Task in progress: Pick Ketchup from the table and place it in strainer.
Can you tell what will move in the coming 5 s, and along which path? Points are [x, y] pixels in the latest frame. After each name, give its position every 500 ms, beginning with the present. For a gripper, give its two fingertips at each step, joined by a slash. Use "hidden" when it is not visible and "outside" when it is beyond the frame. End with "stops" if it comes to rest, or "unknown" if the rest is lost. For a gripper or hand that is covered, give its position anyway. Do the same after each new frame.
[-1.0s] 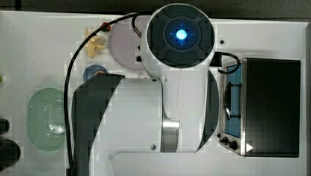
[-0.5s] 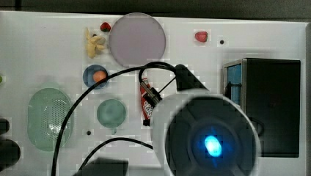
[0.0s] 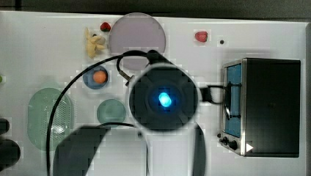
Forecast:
red ketchup bottle: hidden hidden hidden [148, 100] [148, 100] [148, 98] [143, 96] [124, 92] [82, 105] [63, 113] [59, 115]
gripper: [168, 111]/[141, 90] [162, 109]/[136, 103] [164, 103]/[139, 104] [161, 106]/[139, 108] [158, 108]/[138, 110] [155, 109]/[141, 111] [155, 108]/[140, 110] [140, 106]/[121, 108] [84, 115]/[64, 117] [48, 135]/[28, 135] [51, 129]/[28, 128]

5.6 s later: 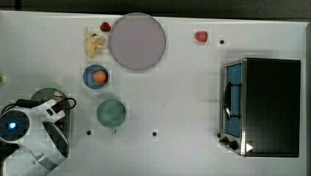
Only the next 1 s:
gripper: [59, 125]/[35, 122] [76, 101]/[48, 92] [155, 103]/[133, 81]

